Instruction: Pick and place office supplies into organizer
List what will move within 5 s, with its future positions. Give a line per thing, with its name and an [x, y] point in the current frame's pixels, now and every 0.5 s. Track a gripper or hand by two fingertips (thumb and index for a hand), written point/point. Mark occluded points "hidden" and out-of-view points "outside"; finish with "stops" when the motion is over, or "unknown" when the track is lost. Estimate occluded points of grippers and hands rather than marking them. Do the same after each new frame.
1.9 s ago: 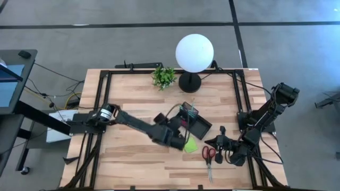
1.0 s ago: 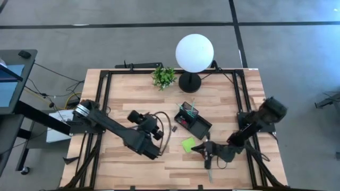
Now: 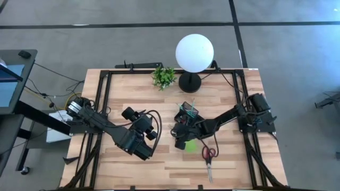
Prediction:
black mesh desk organizer: [193, 121] [195, 117] [195, 117] [195, 118] [195, 118] [195, 118] [195, 118] [196, 117] [197, 116] stops
robot's left gripper: [145, 109]/[151, 115] [145, 109]/[151, 116] [145, 110]/[151, 116] [144, 111]/[150, 118] [144, 111]/[150, 118] [144, 112]/[150, 118] [144, 112]/[150, 118] [144, 113]/[149, 119] [143, 114]/[149, 121] [143, 117]/[149, 123] [143, 117]/[149, 124]
robot's right gripper: [172, 134]/[174, 128] [174, 131]/[177, 124] [171, 134]/[173, 126] [169, 130]/[170, 122] [168, 133]/[167, 125] [167, 132]/[166, 124] [167, 131]/[167, 125] [167, 127]/[168, 122] [179, 114]/[182, 110] [189, 116]/[192, 113] [188, 117]/[192, 112]

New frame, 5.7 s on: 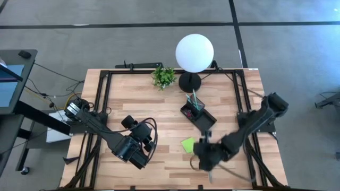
green sticky note pad: [189, 145] [189, 142] [189, 139] [190, 136] [194, 128] [199, 121] [204, 114] [204, 117] stops
robot's right gripper: [194, 151]/[195, 145] [186, 155]/[187, 146] [186, 150]/[187, 144] [187, 141]/[187, 140] [201, 128]/[201, 128] [204, 120]/[204, 120] [205, 114]/[205, 114] [207, 118]/[207, 118] [206, 119]/[207, 119] [203, 120]/[204, 117] [202, 120]/[204, 116]

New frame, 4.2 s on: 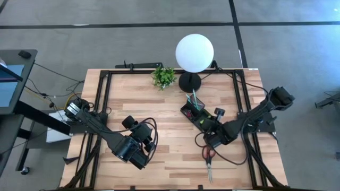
human hand on the right: outside outside outside outside outside outside outside outside [308, 101]/[302, 103] [313, 43]/[313, 47] [316, 8]/[319, 14]
robot's right gripper: [206, 119]/[206, 118] [203, 121]/[204, 117] [201, 123]/[203, 120] [201, 124]/[202, 121] [208, 116]/[208, 116] [200, 121]/[200, 121] [199, 126]/[199, 126] [211, 153]/[211, 152] [212, 157]/[213, 150] [210, 156]/[213, 151] [213, 152]/[216, 147]

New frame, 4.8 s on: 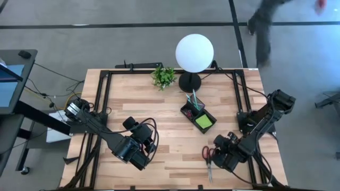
red-handled scissors: [209, 161] [208, 161] [208, 162] [206, 159] [198, 142] [195, 114] [195, 108] [195, 103] [195, 98] [193, 100] [192, 101]
robot's right gripper: [215, 149]/[218, 145] [213, 151]/[215, 147] [212, 150]/[214, 147] [208, 148]/[209, 147] [202, 132]/[203, 131] [205, 97]/[206, 97] [210, 78]/[211, 78] [204, 83]/[205, 83] [202, 90]/[204, 88] [199, 92]/[201, 90] [202, 92]/[203, 91]

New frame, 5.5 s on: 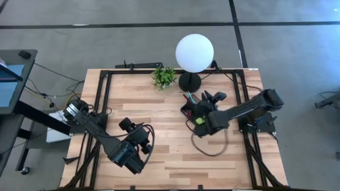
robot's left gripper: [143, 123]/[149, 129] [132, 115]/[136, 125] [118, 102]/[121, 110] [122, 131]/[118, 141] [135, 117]/[133, 126] [135, 113]/[134, 122] [137, 115]/[136, 123] [140, 120]/[139, 127] [137, 124]/[136, 131] [132, 121]/[129, 129] [132, 121]/[130, 128]
robot's right gripper: [202, 93]/[205, 91] [223, 97]/[225, 94] [230, 113]/[230, 109] [230, 130]/[229, 126] [221, 113]/[220, 110] [216, 114]/[216, 111] [213, 116]/[213, 113] stops

